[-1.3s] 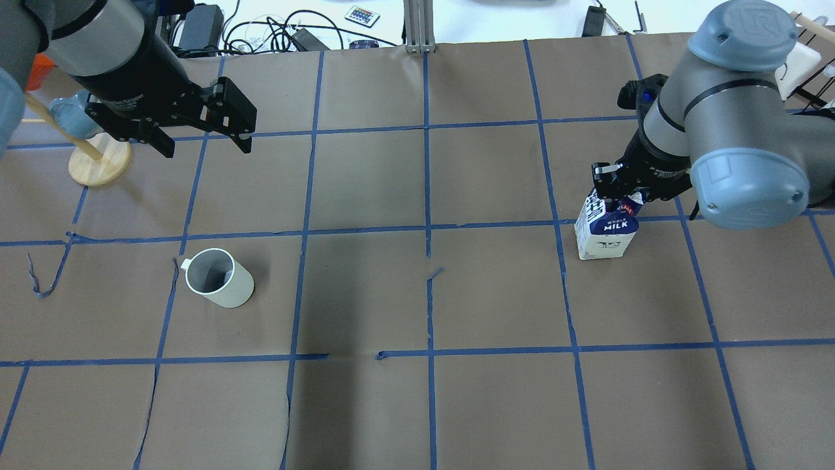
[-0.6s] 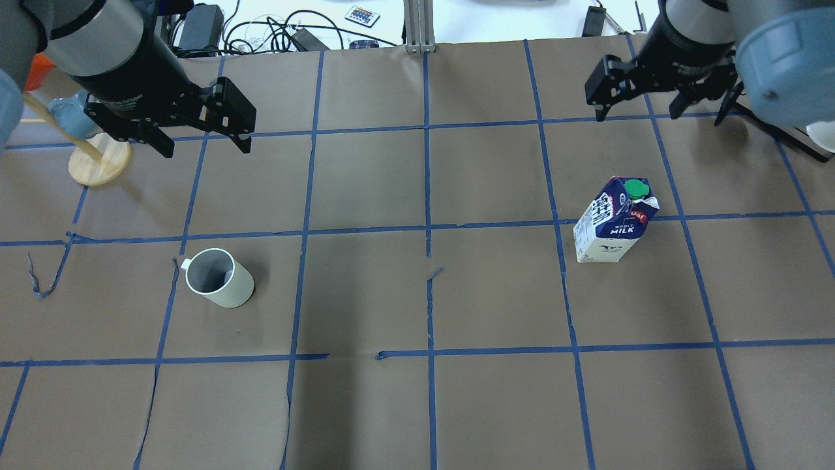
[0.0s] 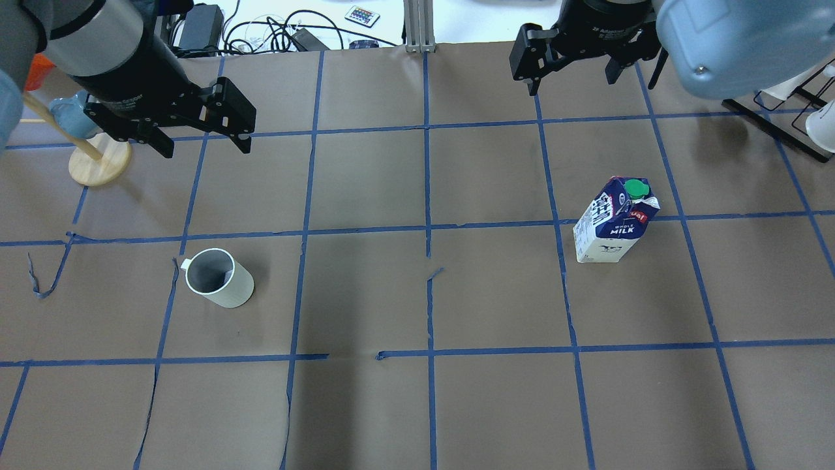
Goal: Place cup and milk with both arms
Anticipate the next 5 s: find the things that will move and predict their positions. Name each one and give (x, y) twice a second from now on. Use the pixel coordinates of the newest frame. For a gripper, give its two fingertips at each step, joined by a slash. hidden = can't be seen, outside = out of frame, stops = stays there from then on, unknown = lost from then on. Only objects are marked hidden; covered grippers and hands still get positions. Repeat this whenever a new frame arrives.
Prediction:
white mug: (218, 278) (218, 278) (218, 278) (218, 278) (218, 278) (219, 267) (222, 253) (235, 227) (319, 190) (403, 155) (415, 146)
blue and white milk carton: (614, 221) (614, 221) (614, 221) (614, 221) (614, 221) (614, 221) (614, 221) (614, 221) (620, 211) (626, 201) (628, 176)
robot's left gripper: (176, 153)/(246, 147) (176, 153)/(246, 147) (174, 153)/(245, 147) (189, 201)/(254, 197) (200, 274)/(254, 275) (215, 282)/(260, 284) (236, 273)/(240, 274) (259, 221)/(261, 220) (354, 166)/(357, 165) (423, 141)/(425, 140) (435, 133)/(437, 132)
robot's right gripper: (535, 88)/(606, 79) (557, 80)/(628, 74) (569, 89)/(640, 84) (566, 92)/(637, 87) (568, 97)/(638, 91) (592, 137)/(657, 128) (618, 193)/(677, 188) (617, 208)/(674, 204) (624, 206)/(654, 205) (633, 183)/(654, 182) (636, 154)/(657, 153)

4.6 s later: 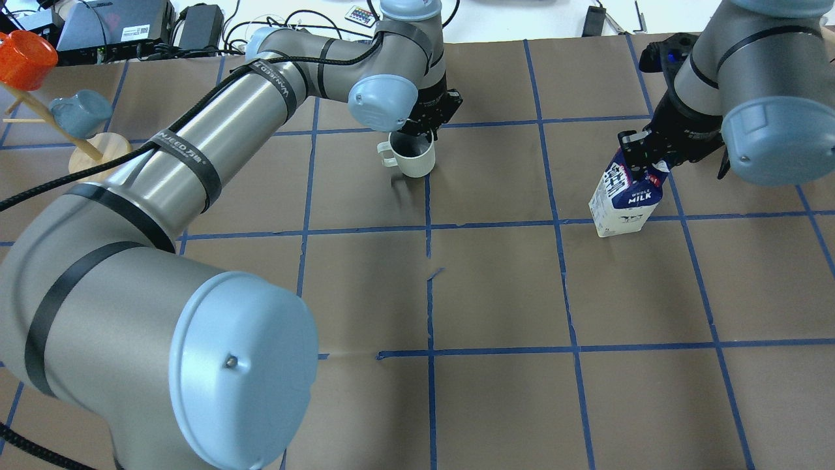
blue and white milk carton: (628, 192) (623, 168) (589, 142) (523, 121) (477, 124) (463, 129) stops
robot's left gripper: (430, 137)/(432, 136) (435, 131)/(437, 130) (403, 110)/(439, 98) (326, 117)/(380, 111) (257, 164)/(317, 163) (221, 178)/(288, 178) (214, 163)/(281, 162) (213, 163)/(280, 161) (207, 161)/(275, 159) stops
robot's right gripper: (634, 174)/(656, 173) (636, 149)/(657, 148) (600, 118)/(621, 117) (524, 93)/(543, 94) (477, 101)/(495, 103) (460, 108)/(478, 110) (458, 111)/(477, 112) (445, 82)/(496, 87) (511, 63)/(568, 59) (574, 85)/(637, 79) (550, 113)/(613, 103)

